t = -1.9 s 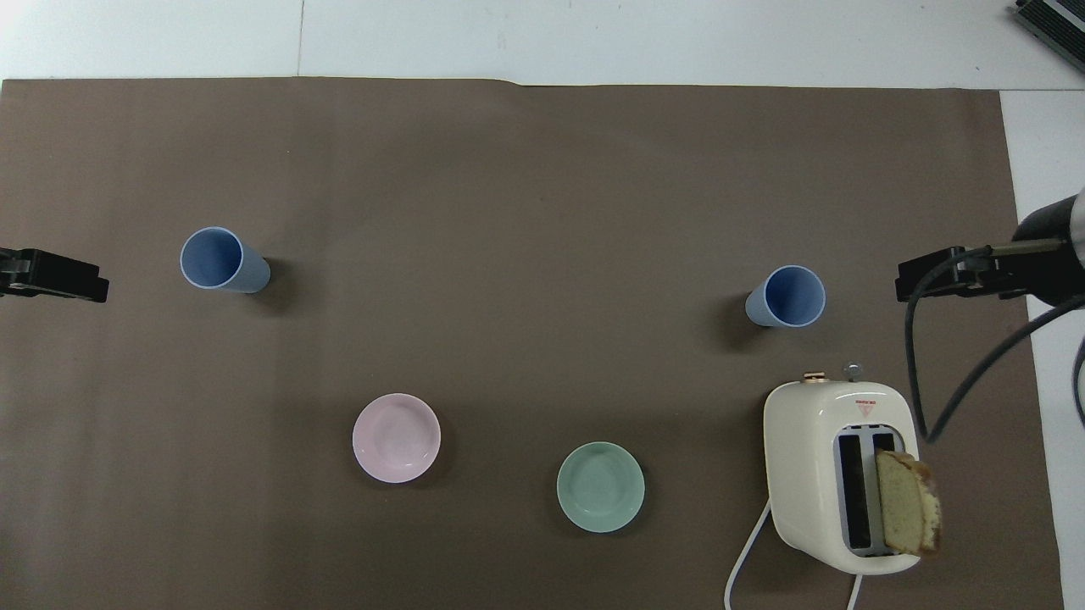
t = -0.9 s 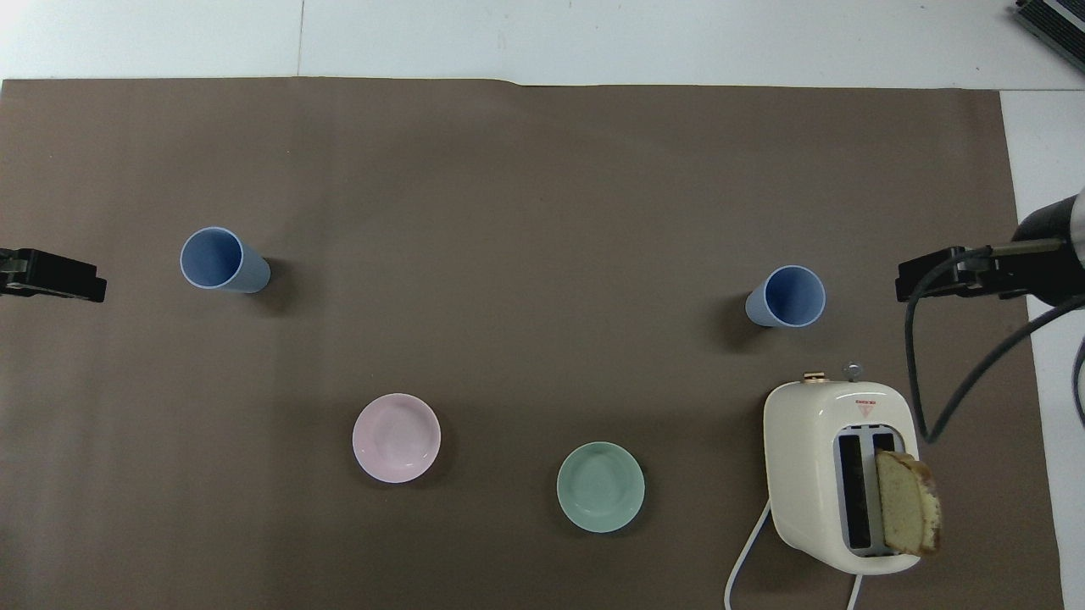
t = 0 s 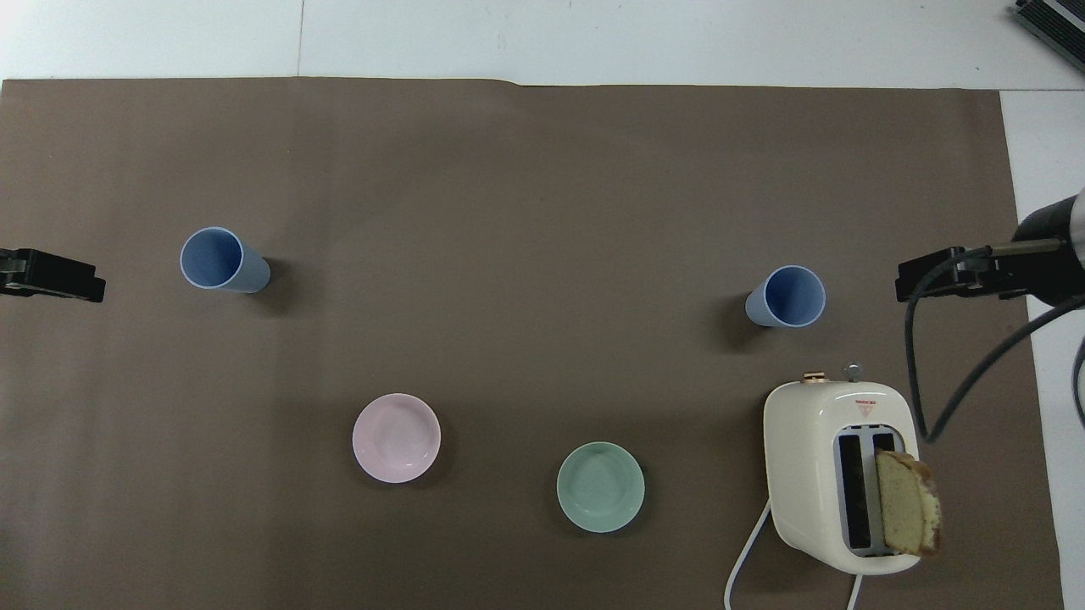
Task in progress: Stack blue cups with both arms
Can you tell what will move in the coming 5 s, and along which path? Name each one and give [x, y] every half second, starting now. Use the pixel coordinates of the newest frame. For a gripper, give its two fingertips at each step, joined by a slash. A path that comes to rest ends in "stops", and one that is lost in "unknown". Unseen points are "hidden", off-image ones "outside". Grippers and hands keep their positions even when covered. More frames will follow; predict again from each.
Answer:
robot's left gripper: [91, 289]/outside [90, 288]/outside [90, 288]/outside [90, 288]/outside [90, 288]/outside [90, 288]/outside [90, 288]/outside [89, 288]/outside [92, 287]/outside [121, 285]/[31, 281] [170, 282]/[91, 279]

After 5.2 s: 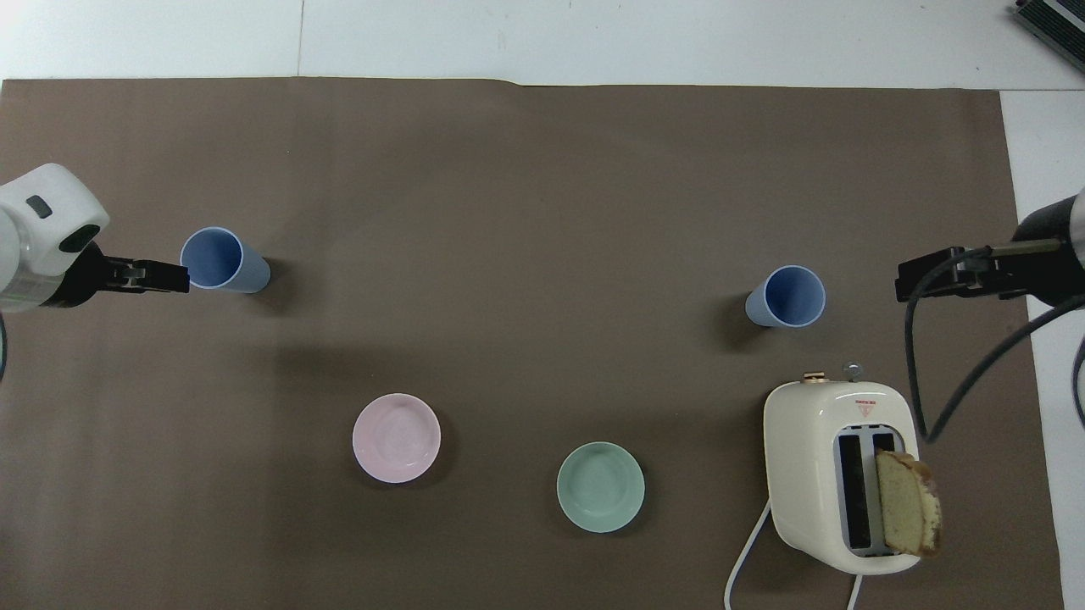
blue cup: [224, 261] [224, 261] [224, 261] [234, 256] [254, 247] [367, 254] [458, 274] [486, 293] stops
robot's left gripper: [179, 281]/[103, 279] [206, 253]/[138, 252] [215, 249]/[165, 248] [204, 259]/[198, 259] [217, 246]/[215, 246] [344, 256]/[341, 256] [435, 278]/[433, 279] [465, 297]/[463, 298] [472, 304]/[450, 308] [433, 291]/[371, 299] [274, 276]/[194, 275]
robot's right gripper: [996, 288]/[904, 289] [996, 288]/[904, 289] [996, 288]/[904, 289] [996, 288]/[904, 289] [996, 288]/[904, 289] [996, 284]/[905, 284] [948, 281]/[866, 281] [886, 288]/[817, 288] [854, 291]/[792, 290] [826, 296]/[790, 295] [805, 288]/[802, 288]

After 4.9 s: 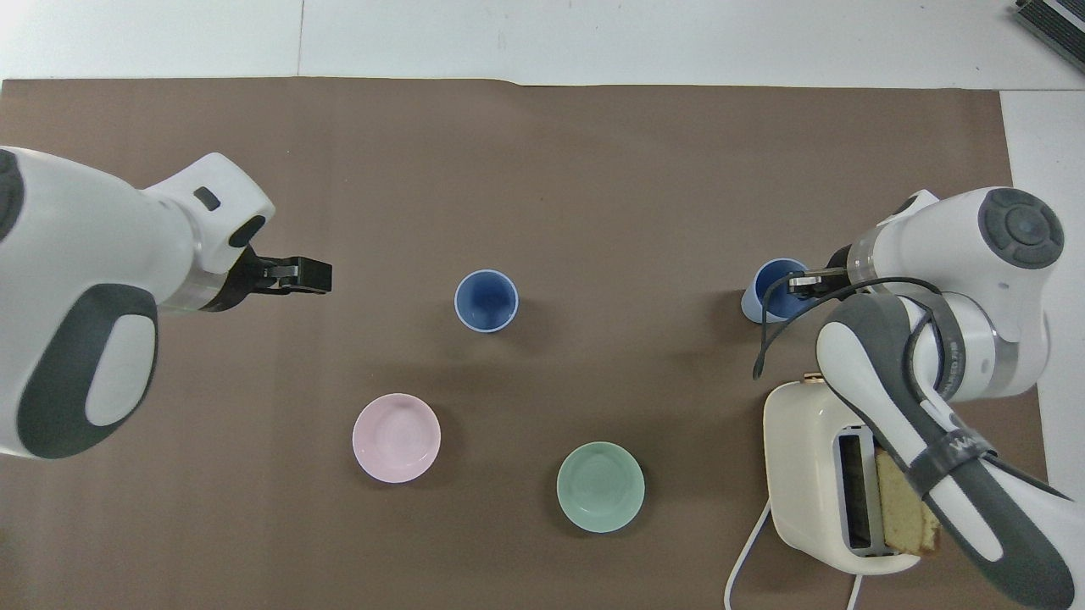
blue cup: [778, 291] [752, 270] [648, 260] [557, 270] [486, 289] [480, 286] [475, 286] [480, 295] [484, 299] stops
robot's left gripper: [315, 282]/[238, 284] [173, 261]/[87, 255] [89, 274]/outside [88, 285]/outside stops
robot's right gripper: [805, 293]/[802, 293] [792, 268]/[789, 268] [689, 262]/[686, 261] [602, 273]/[599, 273] [535, 292]/[532, 292] [528, 288]/[525, 287] [520, 287]/[517, 287] [524, 298]/[521, 298] [535, 300]/[510, 295] [570, 298]/[504, 285] [731, 259]/[652, 259]

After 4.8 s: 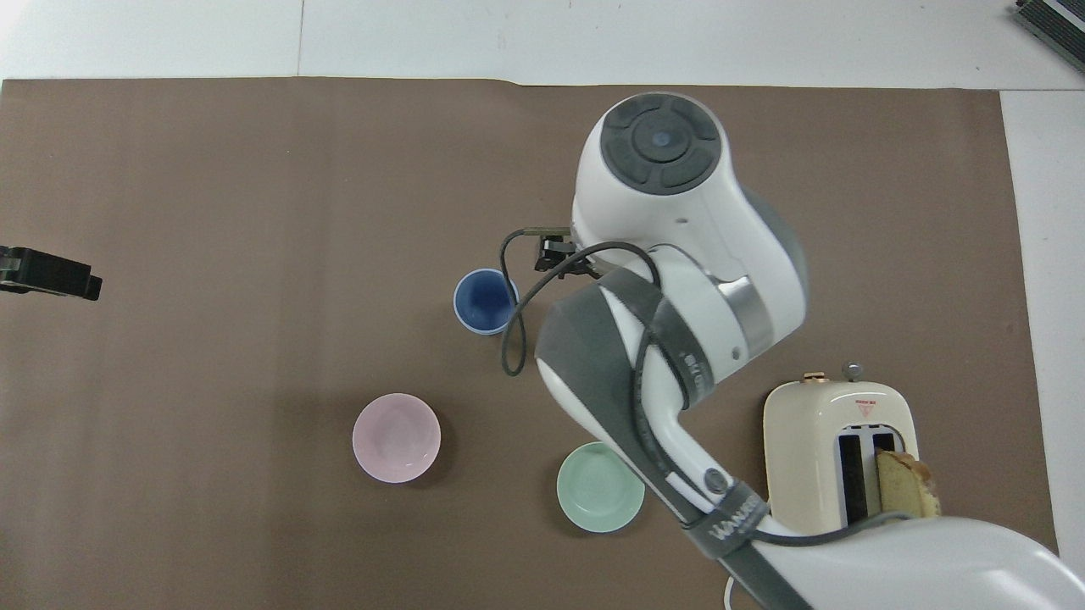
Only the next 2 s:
robot's right gripper: [661, 270]/[587, 265] [850, 245]/[762, 251] [947, 255]/[853, 253] [974, 273]/[885, 270] [983, 285]/[894, 282]

